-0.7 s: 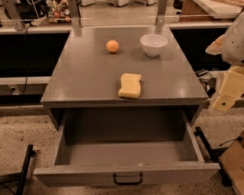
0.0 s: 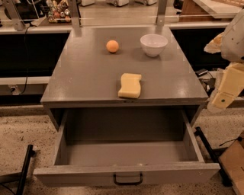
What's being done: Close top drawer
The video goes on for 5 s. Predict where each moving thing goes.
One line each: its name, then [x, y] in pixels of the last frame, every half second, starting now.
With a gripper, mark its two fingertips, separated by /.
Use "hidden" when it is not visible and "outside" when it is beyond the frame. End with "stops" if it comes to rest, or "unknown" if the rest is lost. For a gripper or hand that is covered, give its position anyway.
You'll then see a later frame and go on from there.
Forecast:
robot gripper with yellow fingers: [205, 50]/[211, 110] [197, 66]/[193, 130] [192, 79]/[184, 143] [189, 97]/[182, 160] [189, 115]/[182, 179] [187, 127]/[179, 187] [174, 154]/[169, 185] [170, 168]/[168, 179] [168, 173]/[168, 177] [164, 175]/[163, 180] [156, 180]/[156, 184]

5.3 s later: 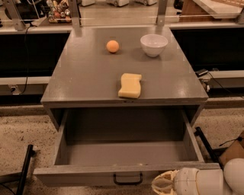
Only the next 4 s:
gray drawer with black handle: [127, 147] [126, 142] [126, 137] [126, 136] [126, 132] [125, 127] [125, 122] [125, 120] [125, 118]
robot gripper with yellow fingers: [152, 182]/[152, 186] [148, 176]/[148, 180] [146, 165]/[146, 168] [146, 163]/[146, 167] [146, 157]/[146, 160] [145, 149]/[145, 152] [144, 140]/[144, 143] [145, 137]/[145, 140] [145, 133]/[145, 136]

